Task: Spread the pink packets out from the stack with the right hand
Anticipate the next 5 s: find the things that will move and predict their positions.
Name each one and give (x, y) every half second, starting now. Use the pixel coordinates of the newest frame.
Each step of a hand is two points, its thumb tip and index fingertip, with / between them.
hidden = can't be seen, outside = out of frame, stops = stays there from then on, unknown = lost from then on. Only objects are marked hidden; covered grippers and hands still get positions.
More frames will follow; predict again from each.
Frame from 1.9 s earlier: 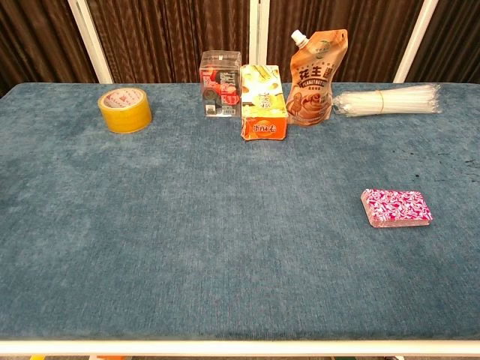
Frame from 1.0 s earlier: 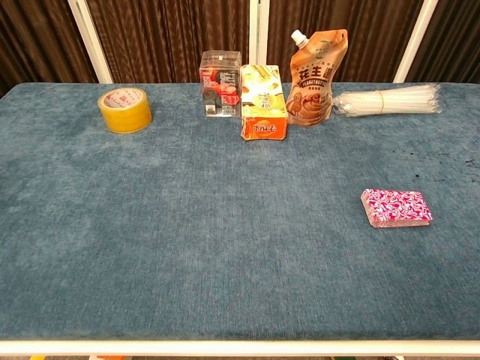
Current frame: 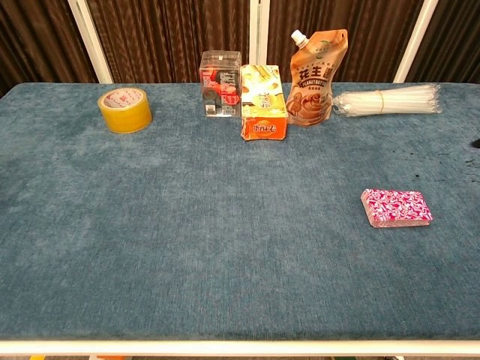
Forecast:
pink patterned card packet: (396, 205) (396, 205) (396, 205) (396, 205) (396, 205) (396, 205) (395, 204) (395, 202) (387, 196) (335, 186) (294, 192)
right robot hand: (478, 193)/(471, 145) (433, 218)/(400, 169) (413, 223)/(380, 178) (410, 223)/(381, 183) (407, 223)/(379, 187) (403, 223)/(378, 189) (402, 221)/(378, 188) (401, 219)/(377, 186) (394, 213)/(371, 179) (343, 203)/(320, 169) (300, 207)/(280, 175)

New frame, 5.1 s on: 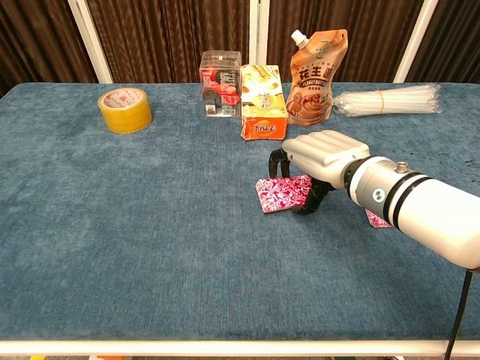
pink patterned card packet: (395, 208) (395, 208) (395, 208) (395, 208) (395, 208) (395, 208) (396, 208) (396, 208) (395, 202) (400, 181) (407, 162)
right robot hand: (293, 209)/(273, 177) (299, 212)/(265, 160) (351, 197)/(320, 153) (399, 218)/(369, 175) (397, 224)/(370, 182) (395, 225)/(372, 189) (395, 226)/(374, 192) (395, 224)/(375, 192) (393, 218)/(375, 186) (397, 197)/(381, 166) (404, 177)/(391, 148)

